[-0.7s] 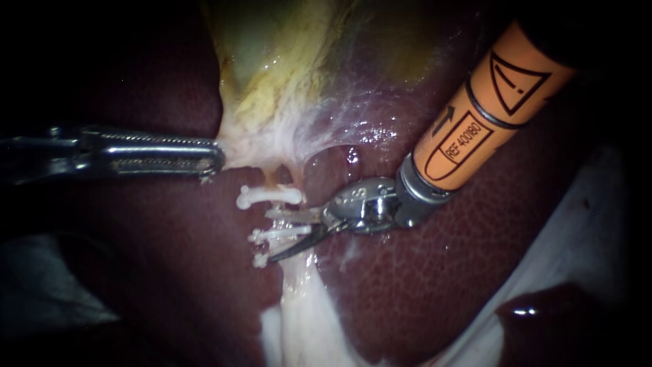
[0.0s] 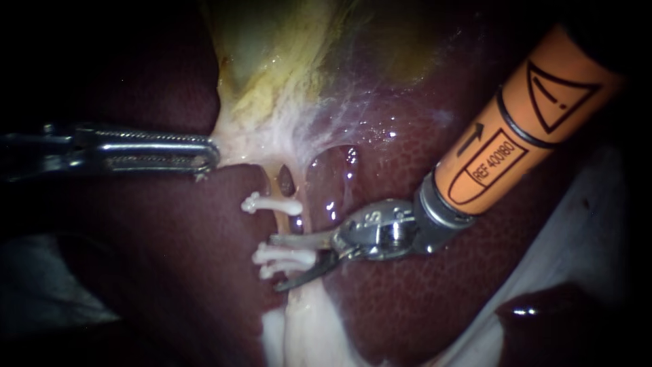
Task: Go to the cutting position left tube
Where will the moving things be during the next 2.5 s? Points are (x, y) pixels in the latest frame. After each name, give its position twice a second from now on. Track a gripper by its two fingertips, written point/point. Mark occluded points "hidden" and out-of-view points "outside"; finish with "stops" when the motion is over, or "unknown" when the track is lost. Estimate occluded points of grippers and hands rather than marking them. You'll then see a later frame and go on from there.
white surgical clip: (284, 254) (279, 250) (279, 249) (276, 250) (277, 251) (272, 262)
right gripper: (271, 240)/(275, 290) (291, 225)/(296, 275) (287, 210)/(291, 255) (267, 218)/(269, 266) (240, 216)/(243, 261) (219, 219)/(221, 263)

